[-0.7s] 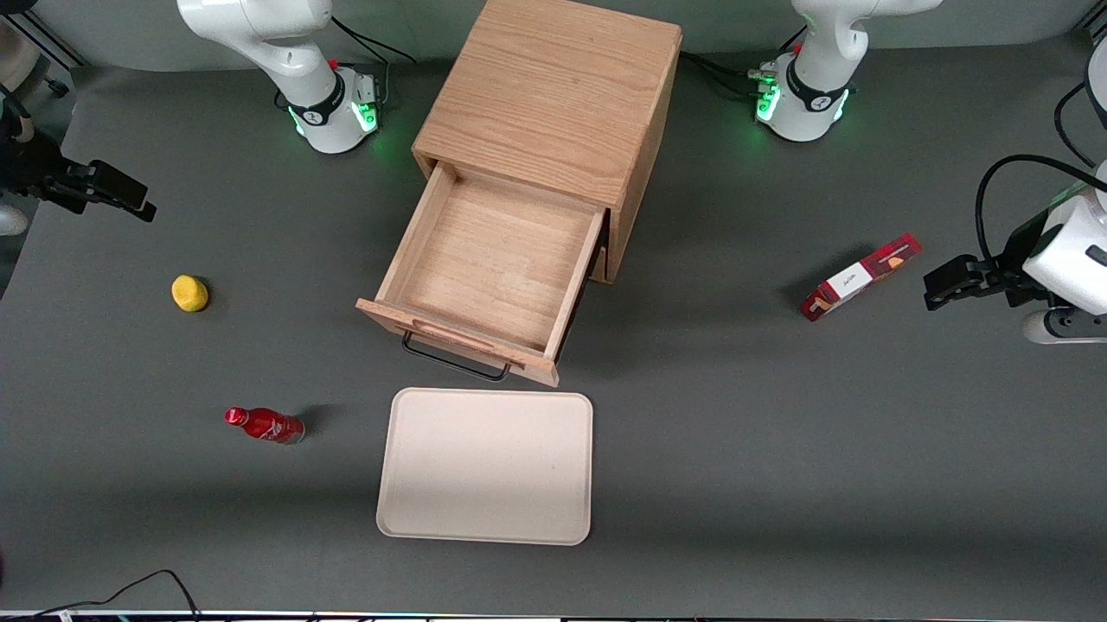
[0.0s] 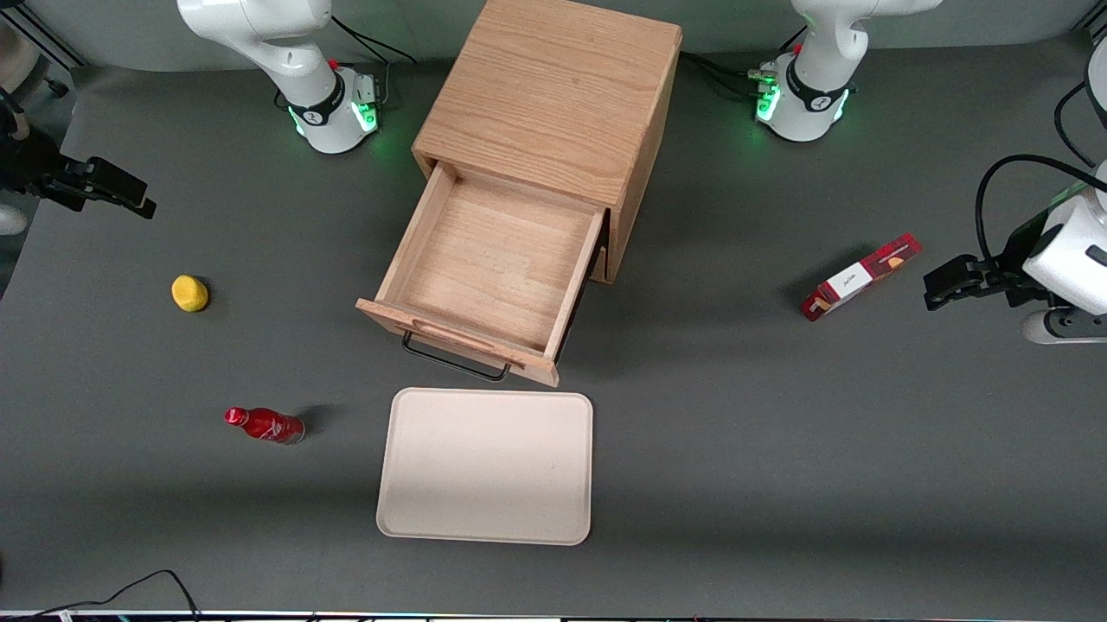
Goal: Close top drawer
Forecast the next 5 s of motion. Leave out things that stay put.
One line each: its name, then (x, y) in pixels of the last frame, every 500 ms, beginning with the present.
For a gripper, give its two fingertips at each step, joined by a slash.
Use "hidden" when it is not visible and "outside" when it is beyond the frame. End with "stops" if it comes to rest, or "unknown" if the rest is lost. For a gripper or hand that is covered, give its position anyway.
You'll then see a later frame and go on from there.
left gripper: (152, 216)/(156, 206) (174, 247)/(178, 236) (196, 278)/(201, 266) (267, 306)/(272, 294) (344, 323)/(347, 311) (366, 330)/(367, 318) (384, 339)/(386, 327) (403, 348)/(404, 336) (423, 353)/(423, 341) (439, 355)/(437, 343) (445, 355)/(442, 344)

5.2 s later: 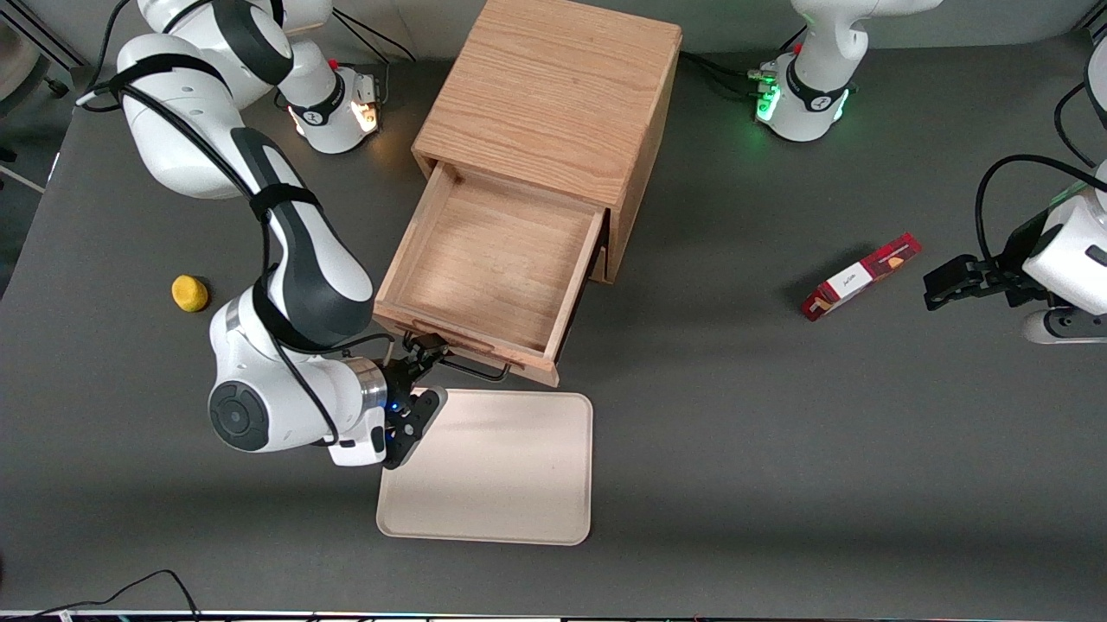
wooden top drawer: (488, 271) (490, 264) (499, 244) (508, 222) (516, 202) (523, 187) (530, 167) (536, 153) stops
left gripper: (446, 354)/(443, 344) (451, 346)/(448, 336) (467, 322)/(463, 312) (480, 294)/(474, 284) (489, 266)/(482, 257) (498, 247)/(491, 239) (506, 221)/(499, 214) (513, 202)/(506, 195) (517, 191)/(510, 184) (515, 179)/(507, 172) (474, 141)/(473, 119)

